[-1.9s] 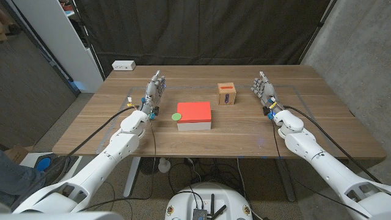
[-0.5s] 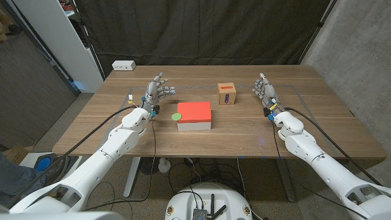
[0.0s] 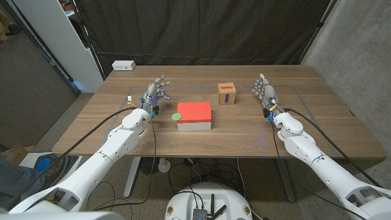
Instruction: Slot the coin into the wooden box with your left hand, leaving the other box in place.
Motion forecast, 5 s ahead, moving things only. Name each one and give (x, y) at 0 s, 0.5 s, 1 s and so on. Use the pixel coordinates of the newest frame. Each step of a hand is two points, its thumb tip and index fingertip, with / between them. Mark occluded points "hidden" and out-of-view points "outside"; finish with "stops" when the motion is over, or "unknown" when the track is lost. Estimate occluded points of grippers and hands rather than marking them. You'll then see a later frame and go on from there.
left robot hand: (164, 76)/(169, 83) (162, 79)/(168, 85) (163, 83)/(167, 88) (164, 89)/(166, 92) (163, 93)/(165, 95) (162, 96)/(164, 98) (162, 98)/(163, 100) (161, 100)/(163, 103) (159, 103)/(162, 107) (157, 106)/(160, 111) (156, 110)/(158, 114)
right robot hand: (261, 75)/(257, 81) (263, 75)/(258, 82) (265, 76)/(260, 83) (264, 78)/(260, 83) (264, 78)/(260, 84) (265, 78)/(261, 83) (268, 77)/(264, 82) stops

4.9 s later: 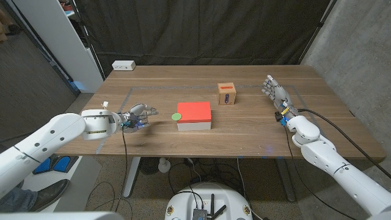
left robot hand: (156, 109)/(158, 113) (156, 112)/(159, 115) (157, 114)/(160, 117) (161, 114)/(163, 118) (166, 114)/(167, 118) (170, 114)/(172, 119) (173, 116)/(175, 120) (173, 116)/(175, 120) (174, 116)/(176, 120) stops
right robot hand: (268, 76)/(265, 80) (268, 77)/(266, 81) (268, 78)/(266, 83) (268, 79)/(266, 84) (268, 80)/(267, 85) (269, 80)/(267, 85) (270, 81)/(268, 86) (271, 82)/(268, 86) (272, 82)/(269, 86) stops

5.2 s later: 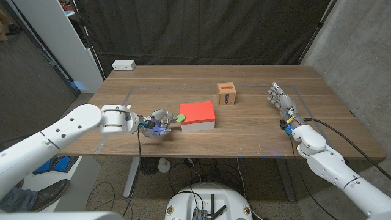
green coin: (180, 118) (180, 117) (180, 116) (179, 112) (178, 105) (178, 98) (180, 91) (183, 85) (187, 78) (192, 73) (201, 69)
left robot hand: (177, 118)/(177, 120) (177, 117)/(177, 120) (177, 116)/(177, 119) (176, 112)/(177, 114) (175, 105)/(175, 107) (175, 99)/(175, 100) (176, 92)/(177, 93) (180, 85)/(180, 86) (185, 78)/(184, 79) (190, 72)/(189, 73) (198, 68)/(198, 68)

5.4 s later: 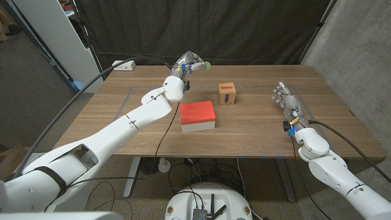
green coin: (206, 66) (213, 66) (218, 68) (220, 71) (223, 74) (225, 77) (226, 79) (227, 81) stops
left robot hand: (205, 65)/(204, 64) (212, 65)/(211, 64) (218, 66)/(216, 65) (221, 68)/(219, 67) (224, 71)/(221, 69) (227, 74)/(224, 72) (228, 76)/(225, 74) (229, 78)/(226, 76) (229, 79)/(226, 77) stops

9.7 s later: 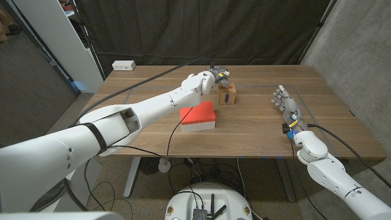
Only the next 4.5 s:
left robot hand: (228, 85)/(225, 79) (228, 84)/(226, 78) (228, 82)/(226, 77) (227, 79)/(225, 74) (224, 76)/(223, 70) (220, 73)/(219, 68) (216, 75)/(214, 67) (214, 79)/(208, 67) (208, 75)/(202, 64) (195, 71)/(190, 63)
right robot hand: (280, 86)/(276, 90) (280, 86)/(277, 90) (281, 87)/(277, 90) (280, 86)/(276, 90) (279, 86)/(275, 89) (276, 85)/(272, 89) (272, 85)/(269, 89) (267, 84)/(264, 87) stops

